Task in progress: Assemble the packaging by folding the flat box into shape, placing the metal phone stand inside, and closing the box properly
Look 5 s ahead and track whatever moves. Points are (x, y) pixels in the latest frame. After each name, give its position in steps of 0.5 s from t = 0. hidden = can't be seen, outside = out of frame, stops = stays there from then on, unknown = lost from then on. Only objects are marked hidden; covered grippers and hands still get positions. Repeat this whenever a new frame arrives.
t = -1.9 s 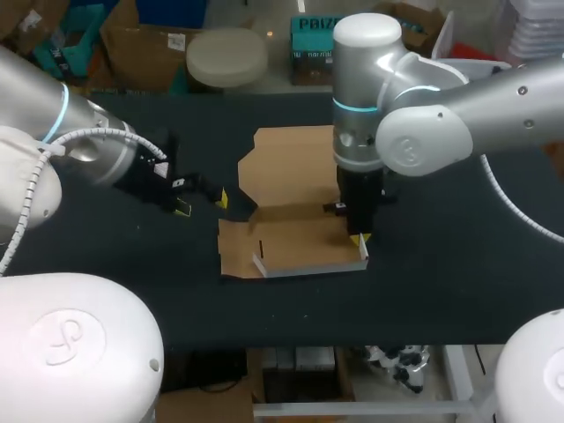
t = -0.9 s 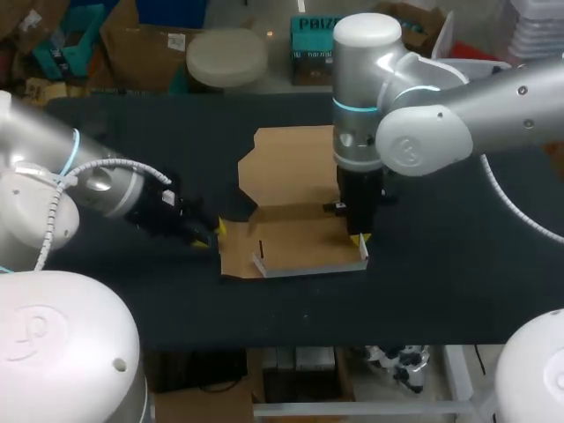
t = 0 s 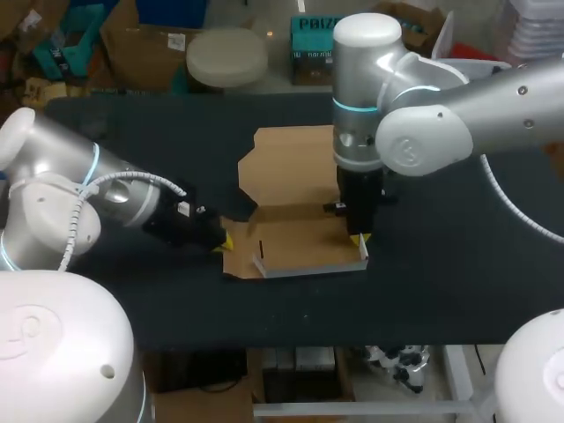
robot's left gripper: (224, 245) (228, 239) (241, 229) (253, 225) (263, 223) (240, 222) (200, 233) (193, 245) (203, 253) (210, 257) (210, 257)

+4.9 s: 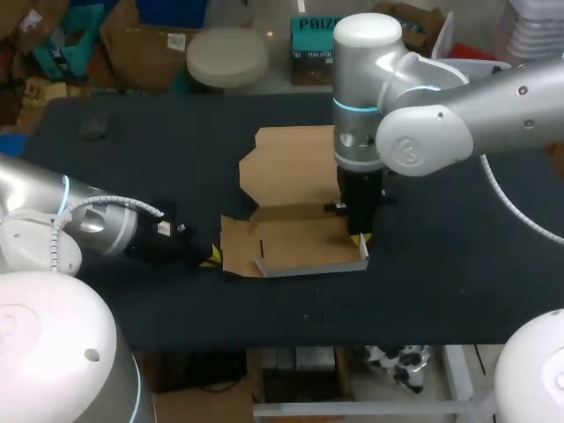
robot's left gripper: (211, 258) (208, 260) (223, 252) (231, 244) (238, 239) (249, 236) (257, 235) (260, 235) (261, 235) (262, 238) (260, 240)

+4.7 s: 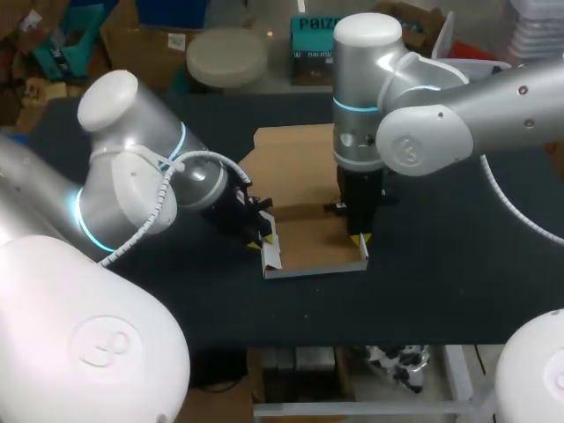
cardboard box: (303, 202) (303, 202) (303, 202) (303, 202) (303, 202) (303, 202) (303, 201) (303, 200) (303, 200) (291, 202) (284, 204)
robot's left gripper: (261, 239) (260, 241) (261, 246) (261, 246) (260, 246) (261, 246) (261, 246) (263, 247) (262, 246) (242, 248) (237, 251)
robot's right gripper: (363, 239) (363, 239) (363, 239) (363, 239) (363, 239) (358, 234) (374, 230) (388, 231) (392, 231) (415, 231) (426, 234)

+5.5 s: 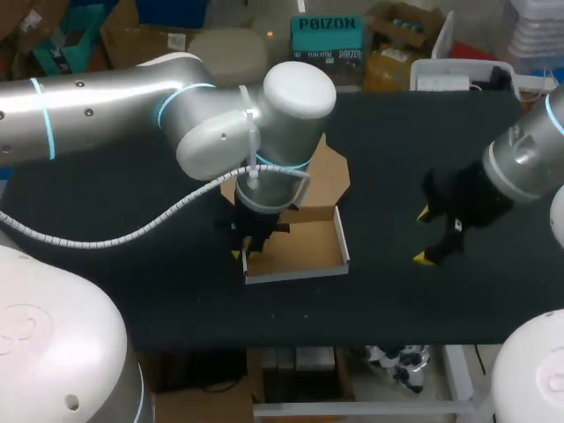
robot's left gripper: (242, 250) (239, 248) (245, 242) (250, 248) (238, 255) (217, 257) (188, 262) (175, 264) (158, 257) (149, 255) (147, 259)
robot's right gripper: (425, 236) (422, 236) (424, 235) (427, 236) (432, 237) (446, 239) (467, 232) (488, 234) (512, 235) (519, 228) (519, 228)

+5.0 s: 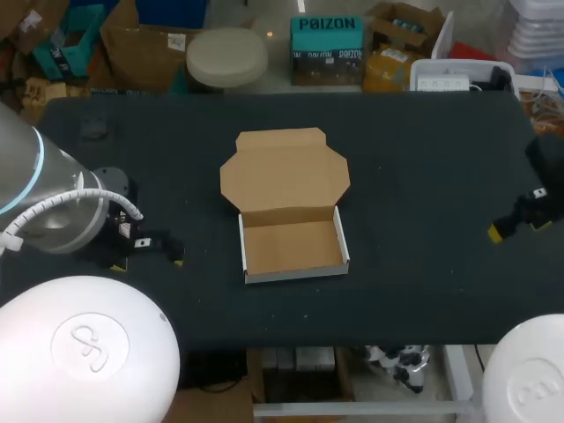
robot's left gripper: (147, 259) (144, 264) (142, 257) (136, 243) (134, 235) (136, 233) (129, 230) (111, 215) (108, 193) (100, 176) (98, 171)

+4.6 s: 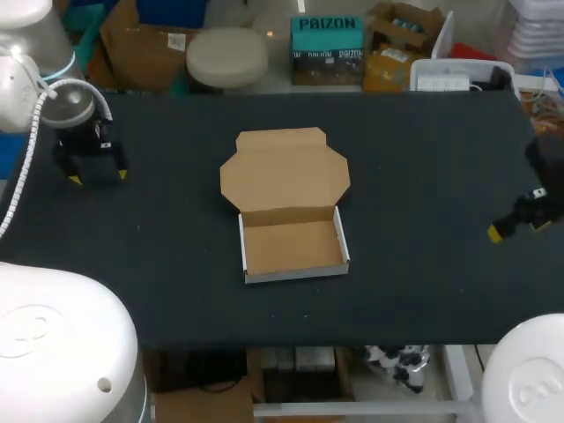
robot's left gripper: (98, 174) (98, 171) (98, 169) (93, 163) (89, 162) (91, 156) (92, 153) (94, 147) (94, 143) (96, 141) (94, 138)

